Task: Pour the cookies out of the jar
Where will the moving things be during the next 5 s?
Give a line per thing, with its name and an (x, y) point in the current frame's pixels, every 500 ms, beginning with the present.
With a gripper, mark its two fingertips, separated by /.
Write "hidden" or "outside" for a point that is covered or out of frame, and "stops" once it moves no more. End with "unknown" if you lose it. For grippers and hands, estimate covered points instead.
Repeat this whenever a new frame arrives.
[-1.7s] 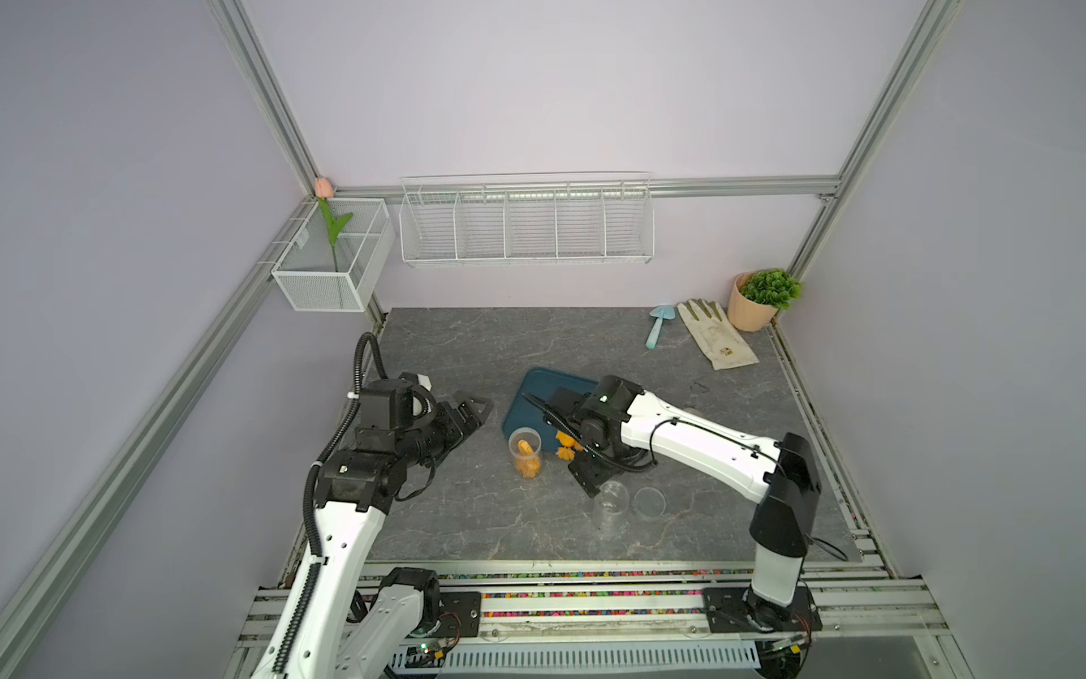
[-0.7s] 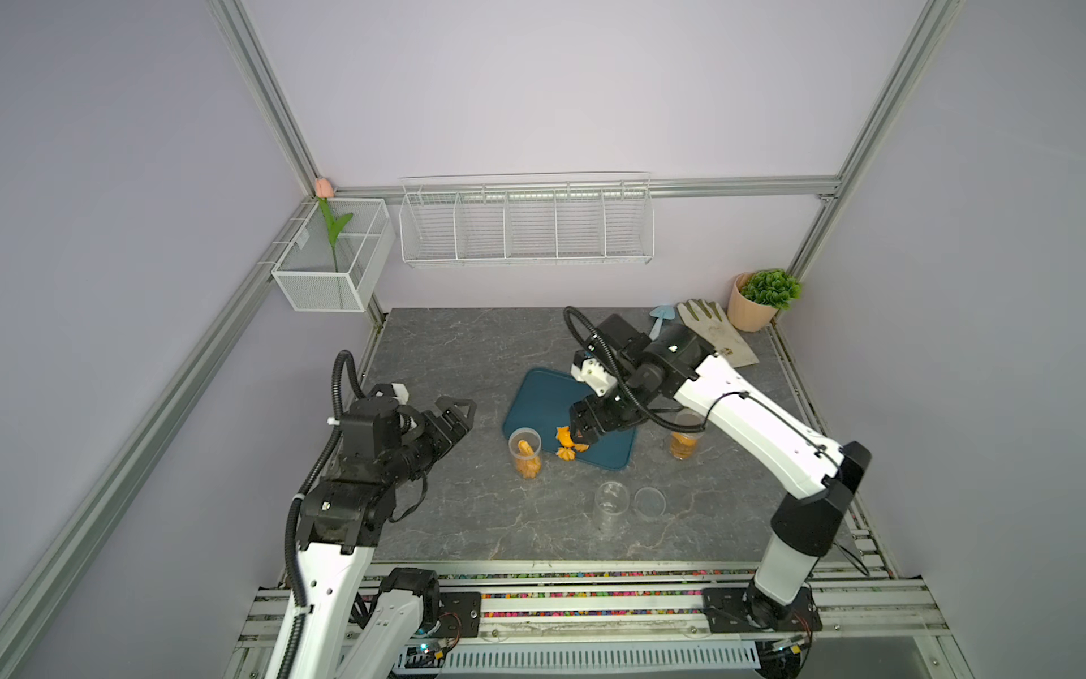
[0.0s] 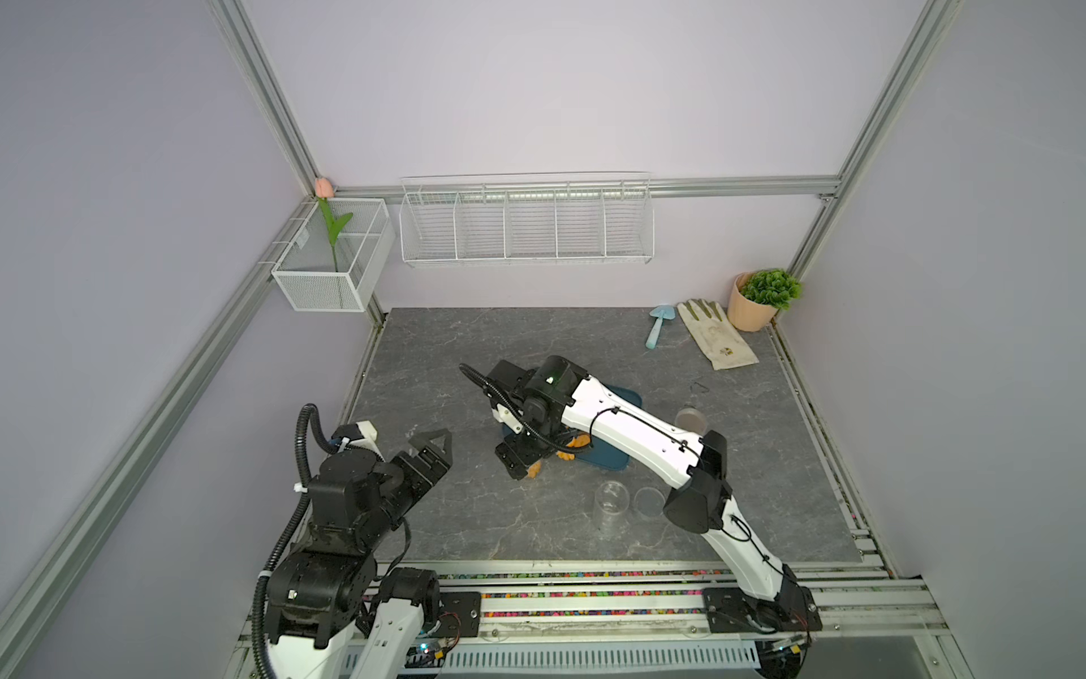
clear plastic cookie jar: (526, 453) (526, 453) (526, 453) (526, 453) (526, 453) (527, 452) (529, 452) (529, 452) (536, 444) (543, 436) (571, 404)
orange cookies: (528, 460) (528, 460) (528, 460) (528, 460) (528, 460) (529, 459) (530, 458) (531, 458) (537, 452) (540, 442) (566, 408)
robot's left gripper: (415, 467)/(448, 432) (415, 465)/(449, 431) (415, 468)/(449, 434) (414, 470)/(449, 436) (415, 470)/(449, 435) (415, 469)/(449, 435) (416, 471)/(450, 436) (417, 470)/(450, 435) (418, 469)/(450, 434) (423, 468)/(455, 433) (453, 445)/(480, 411)
robot's right gripper: (513, 474)/(546, 449) (514, 477)/(545, 453) (512, 473)/(544, 449) (518, 460)/(549, 438) (514, 461)/(549, 437) (516, 456)/(545, 435) (517, 456)/(543, 437) (519, 456)/(543, 438) (525, 449)/(549, 432) (527, 441)/(553, 433) (561, 396)/(581, 406)

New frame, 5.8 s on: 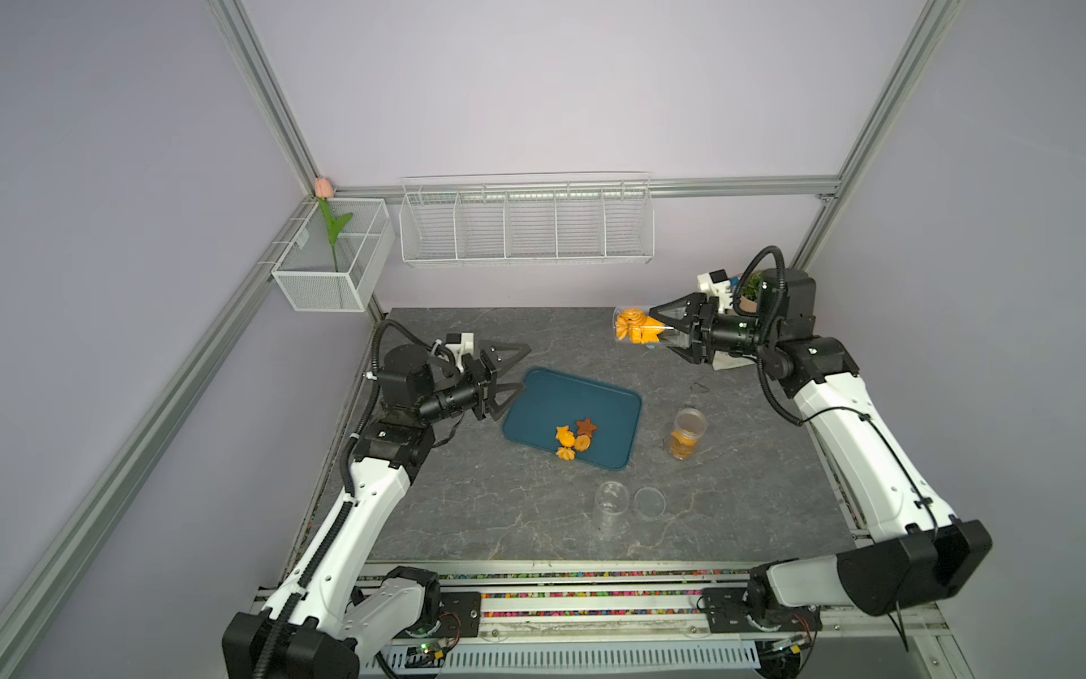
clear plastic cookie jar: (640, 326) (628, 318) (615, 334) (609, 351) (608, 358) (608, 360) (608, 360) (609, 360) (611, 360) (602, 361) (592, 361)
clear round jar lid: (665, 328) (654, 320) (642, 335) (638, 351) (639, 356) (640, 358) (640, 358) (644, 359) (652, 379) (648, 466) (644, 553)
clear round jar lid: (648, 502) (648, 502) (648, 502) (648, 502) (648, 502) (648, 502) (648, 502) (648, 502) (651, 500) (664, 490) (678, 479)
orange cookies: (638, 328) (625, 320) (610, 335) (602, 353) (601, 360) (601, 365) (601, 363) (604, 363) (604, 362) (593, 364) (582, 366)
robot's left gripper: (523, 386)/(528, 349) (569, 370)/(568, 333) (608, 368)/(607, 331) (611, 371)/(610, 334) (610, 377)/(612, 341) (610, 379)/(612, 348) (610, 377)/(611, 351) (610, 375)/(611, 351) (610, 375)/(611, 351) (611, 374)/(612, 351) (590, 380)/(591, 356)
robot's right gripper: (649, 313)/(655, 334) (639, 306)/(639, 326) (620, 322)/(620, 342) (615, 336)/(614, 355) (613, 345)/(612, 364) (612, 348)/(611, 366) (612, 348)/(612, 366) (612, 346)/(612, 369) (627, 329)/(627, 354) (648, 334)/(645, 358) (645, 342)/(650, 368)

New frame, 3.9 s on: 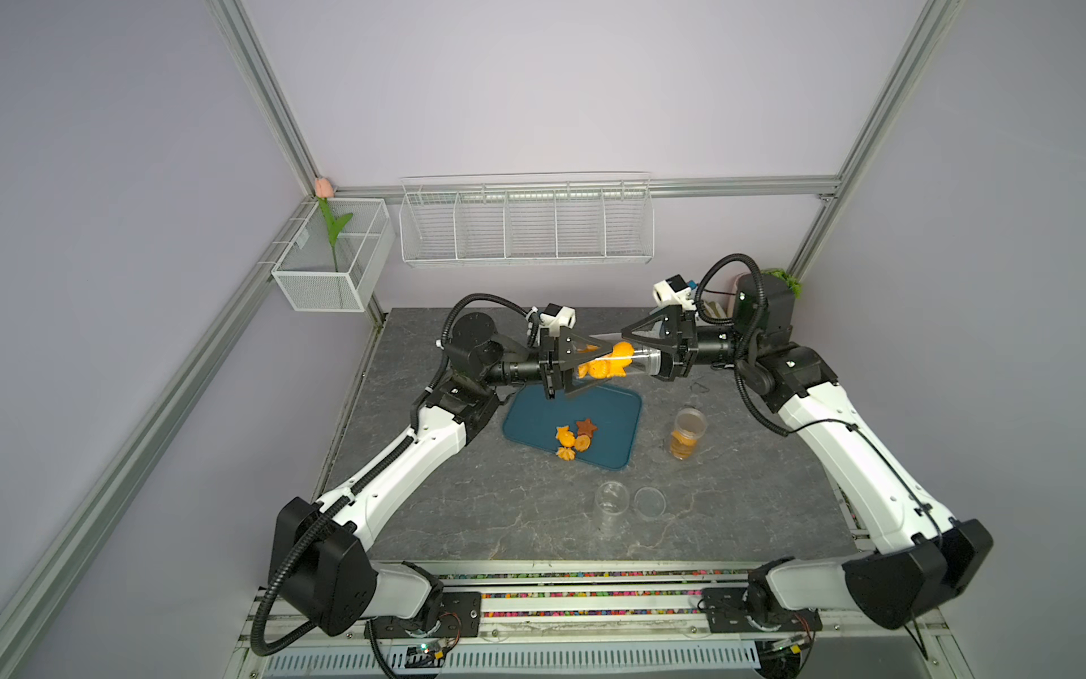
clear plastic cookie jar: (613, 360) (603, 361) (594, 361) (580, 372) (567, 383) (556, 392) (551, 398) stops
clear round jar lid: (653, 362) (649, 449) (645, 536) (638, 581) (635, 587) (636, 588) (639, 587) (643, 583) stops
clear round jar lid: (648, 502) (662, 492) (675, 481) (680, 477) (680, 477) hidden hidden hidden hidden hidden hidden
orange cookies: (606, 362) (595, 364) (585, 366) (571, 377) (558, 387) (547, 396) (542, 402) (540, 404) stops
robot's left gripper: (610, 375)/(611, 351) (611, 374)/(612, 351) (599, 378)/(601, 355) (576, 395)/(581, 372) (555, 397)/(566, 376) (548, 405)/(558, 384) (540, 414)/(551, 392) stops
robot's right gripper: (621, 334)/(620, 358) (646, 330)/(643, 354) (646, 342)/(646, 369) (652, 389)/(676, 408) (681, 542)/(722, 553) (653, 571)/(662, 575) (631, 580)/(638, 582) (643, 577)/(649, 577) (640, 523)/(647, 523) (659, 570)/(681, 570) (654, 583)/(673, 580)

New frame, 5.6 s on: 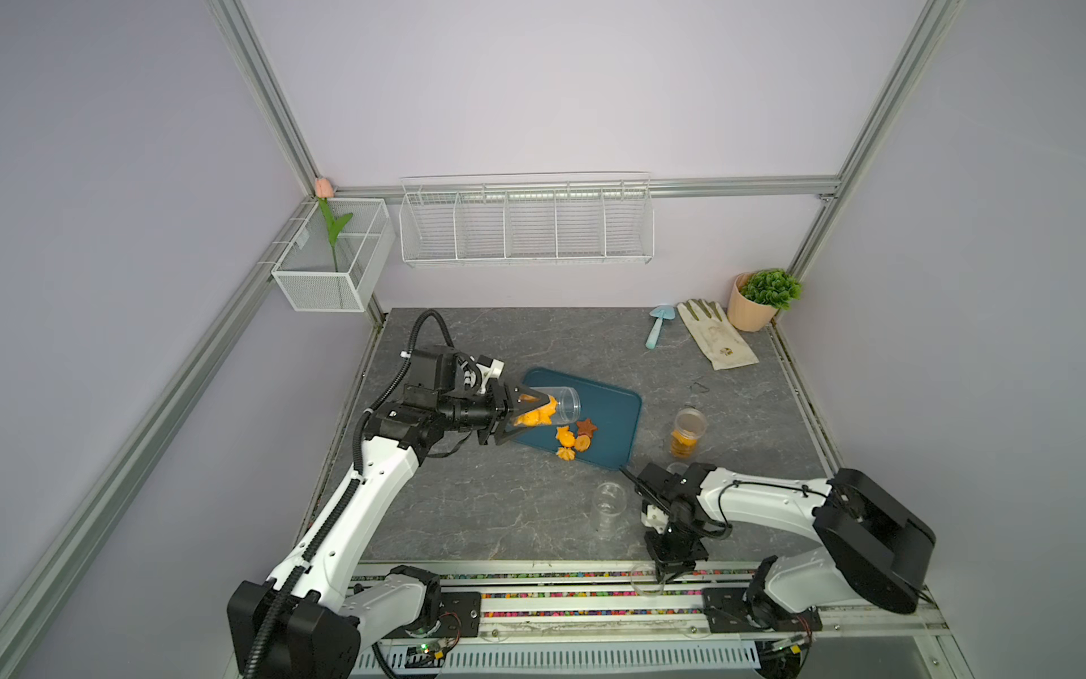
clear plastic cookie jar: (545, 407) (543, 409) (543, 409) (543, 407) (542, 417) (542, 426) (537, 421) (525, 396) (515, 376) (510, 370) (504, 367)
clear round jar lid: (650, 577) (653, 577) (648, 526) stops
orange cookies: (535, 411) (535, 412) (535, 412) (535, 412) (555, 424) (576, 436) (591, 444) stops
robot's left gripper: (535, 421)/(547, 401) (535, 424)/(546, 403) (534, 424)/(546, 403) (534, 423)/(546, 403) (538, 415)/(549, 395) (541, 433)/(553, 416) (530, 432)/(544, 417) (513, 403)/(529, 390) (499, 387)/(516, 372) (497, 382)/(514, 366) (490, 382)/(508, 367)
robot's right gripper: (659, 581)/(666, 580) (668, 580)/(670, 580) (664, 526)/(667, 526) (651, 509)/(668, 503) (651, 487)/(674, 481) (660, 475)/(683, 471) (659, 476)/(683, 472) (648, 453)/(676, 450) (639, 434)/(678, 433) (649, 416)/(687, 419) (651, 404)/(687, 410)

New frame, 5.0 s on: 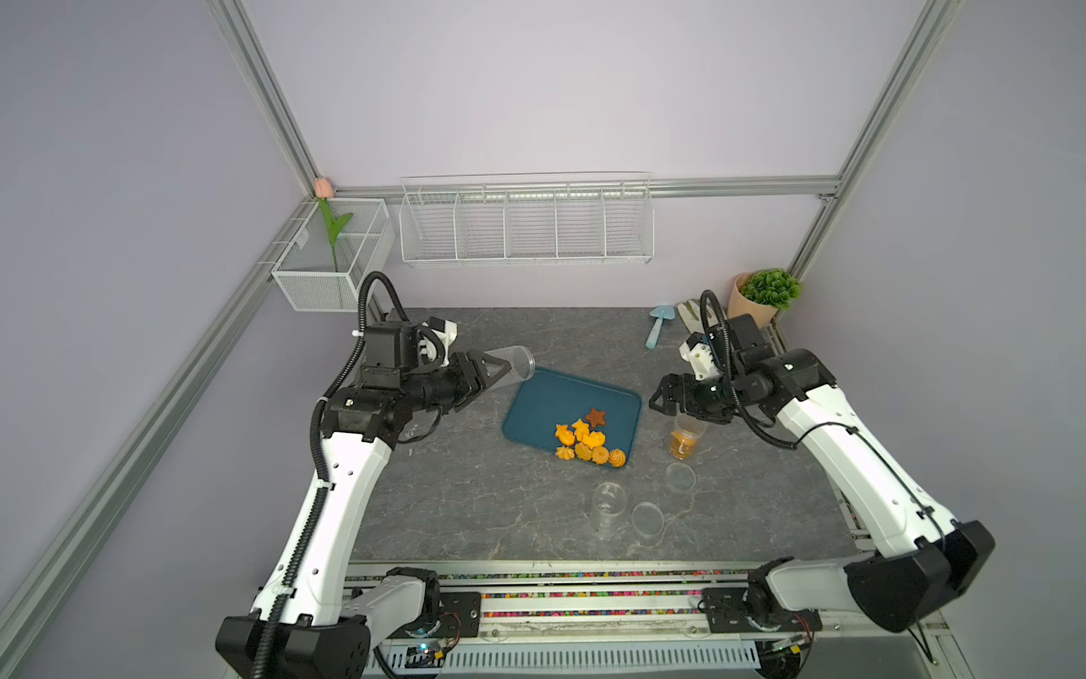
clear plastic cookie jar: (504, 367) (497, 355) (501, 345) (515, 343) (534, 347) (553, 351) (573, 357) (586, 360) (590, 362) stops
robot's left gripper: (490, 382)/(508, 367) (480, 372)/(500, 356) (487, 362)/(505, 347) (502, 358)/(514, 342) (525, 361)/(537, 346) (542, 365)/(552, 350) (566, 374)/(573, 359) (581, 376)/(587, 362) (583, 377)/(588, 363) stops
robot's right gripper: (651, 404)/(687, 410) (649, 398)/(683, 408) (645, 385)/(675, 399) (650, 375)/(676, 392) (652, 371)/(676, 390) (656, 361)/(675, 382) (658, 346)/(670, 368) (636, 340)/(638, 360) (613, 346)/(609, 364) (600, 353)/(593, 373) (599, 358)/(593, 375)

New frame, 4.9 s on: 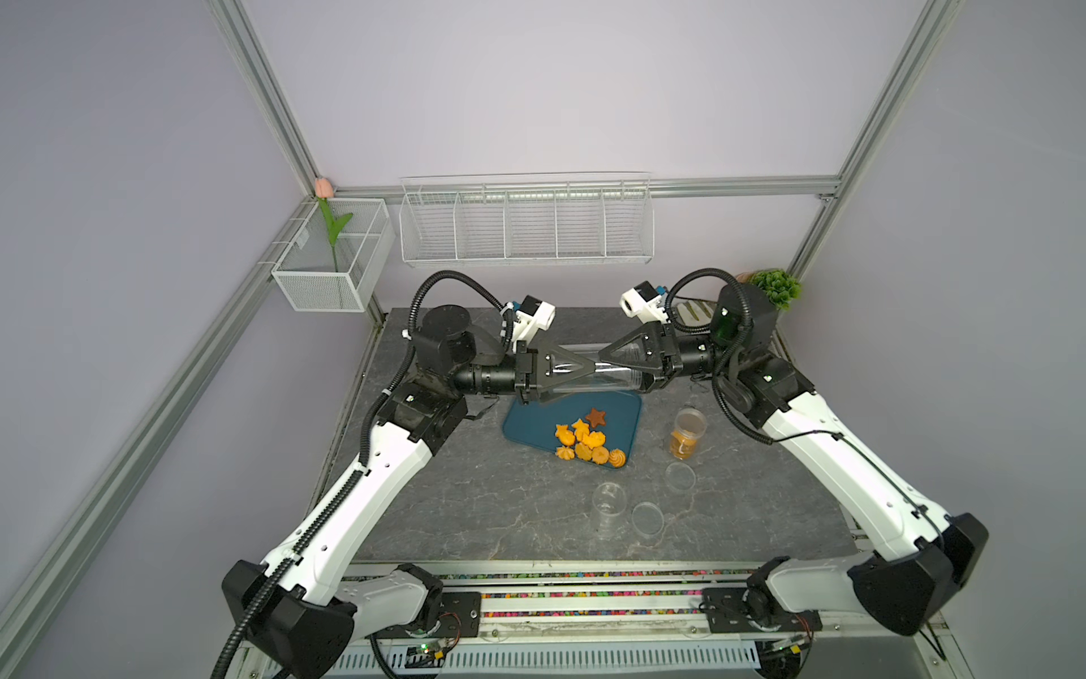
clear plastic cookie jar: (592, 367) (592, 368) (595, 373) (600, 382) (605, 390) (589, 429) (562, 472) (557, 479) (559, 490) (560, 498) (560, 499)
robot's left gripper: (588, 382)/(592, 369) (589, 383)/(593, 370) (586, 390)/(594, 369) (580, 386)/(591, 367) (486, 382)/(510, 360) (453, 411)/(485, 385) (433, 476)/(464, 453) (434, 505)/(467, 484) (434, 508)/(469, 487) (434, 512)/(469, 492) (433, 518)/(468, 497)
robot's right gripper: (599, 357)/(593, 375) (598, 360)/(593, 375) (598, 360)/(594, 375) (607, 356)/(605, 372) (620, 364)/(628, 376) (585, 424)/(607, 423) (543, 480)/(571, 467) (546, 492)/(573, 476) (550, 503)/(576, 488) (543, 516)/(574, 499) (539, 521)/(579, 499)

